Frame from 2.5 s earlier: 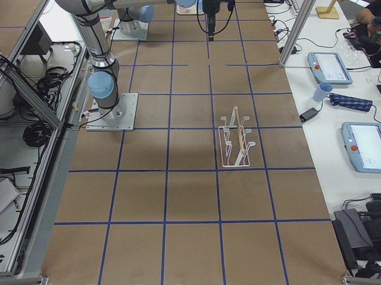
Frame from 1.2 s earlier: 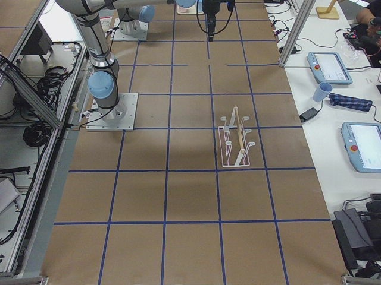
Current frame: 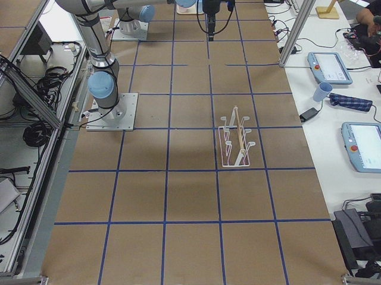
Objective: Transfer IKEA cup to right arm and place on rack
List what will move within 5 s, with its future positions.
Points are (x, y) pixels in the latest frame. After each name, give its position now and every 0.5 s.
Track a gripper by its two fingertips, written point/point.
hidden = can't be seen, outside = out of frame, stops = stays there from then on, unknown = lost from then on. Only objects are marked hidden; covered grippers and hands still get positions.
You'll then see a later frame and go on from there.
robot's left gripper: outside outside outside outside outside outside outside (201, 3)/(201, 2) (196, 5)/(196, 5) stops
robot's right gripper: (211, 29)/(211, 41) (211, 29)/(211, 41) (211, 29)/(211, 41) (212, 30)/(211, 42) (211, 31)/(208, 46) (209, 32)/(202, 50) (208, 21)/(196, 39) (208, 5)/(194, 22) outside/(193, 11) outside/(191, 9) outside/(190, 9)

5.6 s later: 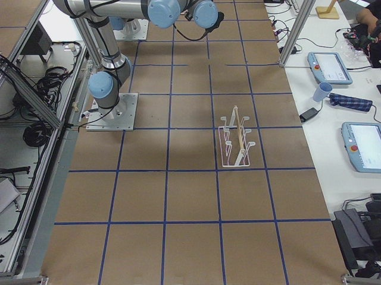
translucent white cup: hidden hidden hidden hidden hidden (200, 50) (212, 75) (219, 94) (224, 109) (224, 114) (224, 118)
robot's left gripper: (196, 5)/(196, 5) (196, 6)/(196, 3) (196, 9)/outside (198, 10)/outside (200, 11)/outside (198, 11)/(197, 5) (203, 4)/(200, 6) outside/(205, 1) outside outside outside
robot's right gripper: outside/(190, 8) outside/(192, 6) outside/(193, 7) outside/(194, 9) (203, 12)/(196, 25) (206, 42)/(201, 54) (219, 64)/(217, 75) (224, 84)/(224, 94) (227, 97)/(227, 107) (229, 104)/(230, 114) (228, 108)/(229, 118)

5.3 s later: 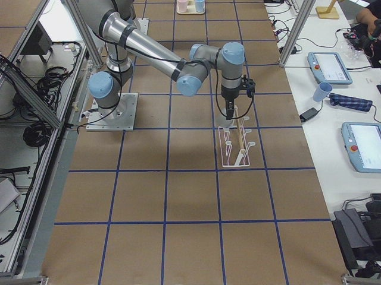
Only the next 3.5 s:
robot's right gripper: (228, 110)/(229, 120) (228, 106)/(229, 120) (223, 91)/(224, 105) (208, 71)/(208, 85) (206, 46)/(207, 59) (206, 30)/(207, 43) (210, 29)/(211, 41) (211, 30)/(212, 41)

